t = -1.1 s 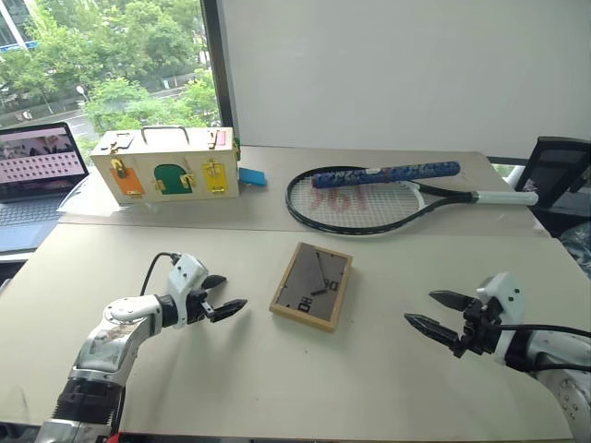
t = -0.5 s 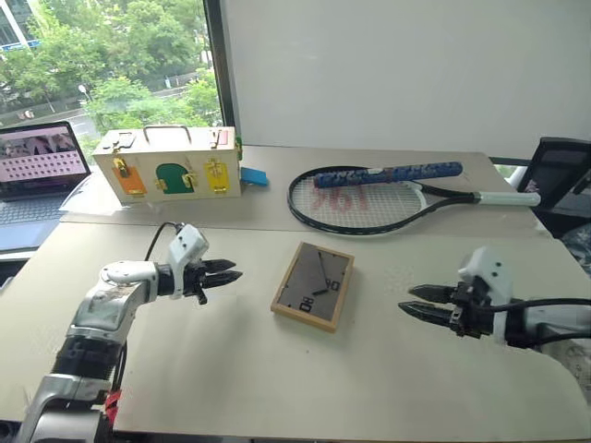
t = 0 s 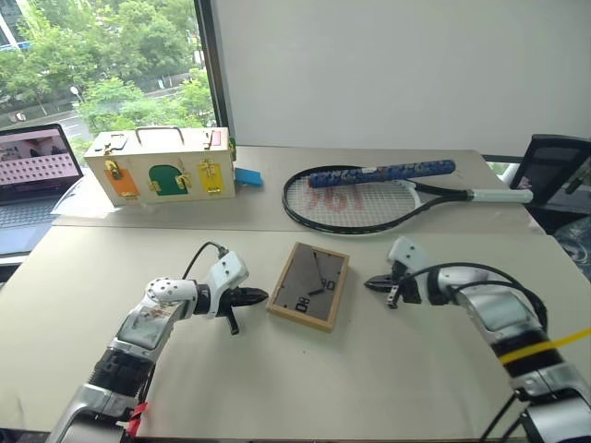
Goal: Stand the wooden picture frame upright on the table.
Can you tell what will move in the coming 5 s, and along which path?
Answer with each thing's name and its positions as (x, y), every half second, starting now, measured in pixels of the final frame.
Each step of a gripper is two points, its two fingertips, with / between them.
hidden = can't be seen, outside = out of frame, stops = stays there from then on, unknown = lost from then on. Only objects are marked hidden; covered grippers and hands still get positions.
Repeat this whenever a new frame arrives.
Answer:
wooden picture frame: (311, 286) (312, 288) (314, 287) (314, 287) (314, 287) (315, 287) (318, 287) (319, 277) (320, 254) (326, 261) (318, 267)
left gripper: (264, 293)/(269, 296) (268, 307)/(273, 311) (252, 301)/(257, 304) (248, 276)/(256, 281) (264, 269)/(275, 262) (270, 294)/(289, 279) (295, 305)/(314, 294) (314, 298)/(326, 291) (315, 278)/(325, 271) (320, 286)/(328, 280) (312, 291)/(320, 285)
right gripper: (367, 281)/(364, 284) (350, 277)/(348, 281) (367, 287)/(364, 290) (373, 291)/(368, 300) (378, 275)/(367, 300) (370, 287)/(368, 291) (352, 293)/(350, 296) (356, 292)/(354, 297) (368, 279)/(363, 284) (353, 229)/(341, 245) (336, 230)/(326, 254)

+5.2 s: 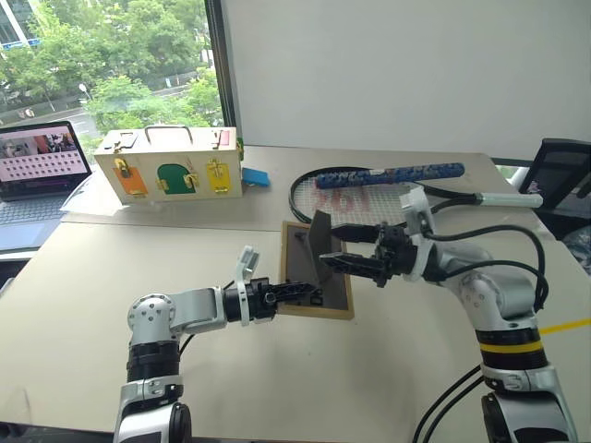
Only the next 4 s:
wooden picture frame: (315, 269) (315, 259) (322, 257) (319, 258) (322, 226) (325, 226) (321, 257) (319, 270) (318, 273)
left gripper: (308, 293)/(317, 287) (309, 283)/(317, 276) (316, 280)/(324, 272) (310, 283)/(324, 274) (272, 278)/(282, 274) (244, 261)/(256, 276) (243, 258)/(257, 285) stops
right gripper: (330, 231)/(319, 258) (391, 192)/(377, 237) (354, 209)/(357, 248) (336, 229)/(343, 253) (339, 212)/(341, 228) (337, 235)/(332, 245) (331, 278)/(323, 285) (337, 293)/(328, 304) (350, 298)/(339, 317)

